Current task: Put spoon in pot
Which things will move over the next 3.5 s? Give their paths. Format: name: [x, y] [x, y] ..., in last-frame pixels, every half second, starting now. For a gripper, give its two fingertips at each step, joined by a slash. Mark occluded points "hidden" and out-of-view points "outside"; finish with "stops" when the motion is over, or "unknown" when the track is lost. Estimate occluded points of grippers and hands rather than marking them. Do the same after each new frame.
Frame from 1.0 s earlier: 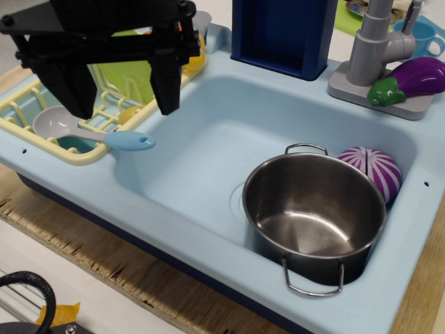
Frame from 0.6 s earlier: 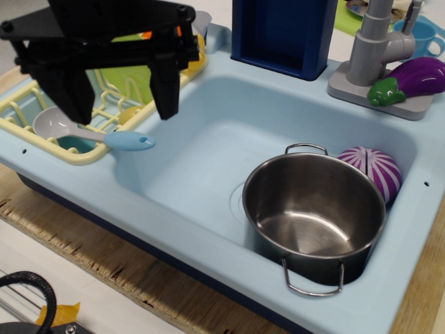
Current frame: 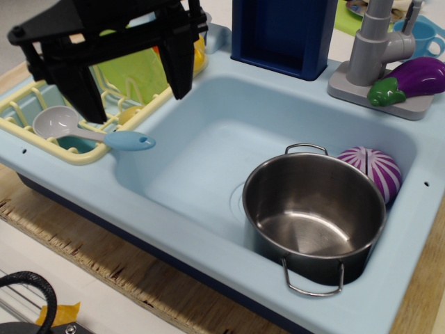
gray spoon with blue handle: [89, 130] [89, 130] [89, 130] [90, 126] [92, 120] [159, 117] [226, 115] [273, 175]
black gripper: [99, 122]/[181, 97] [101, 141]/[173, 111] [103, 160]/[165, 125] [104, 171]/[153, 141] [112, 170]/[143, 152] [184, 172]/[220, 148] [256, 175]/[298, 144] [308, 243]/[349, 207]

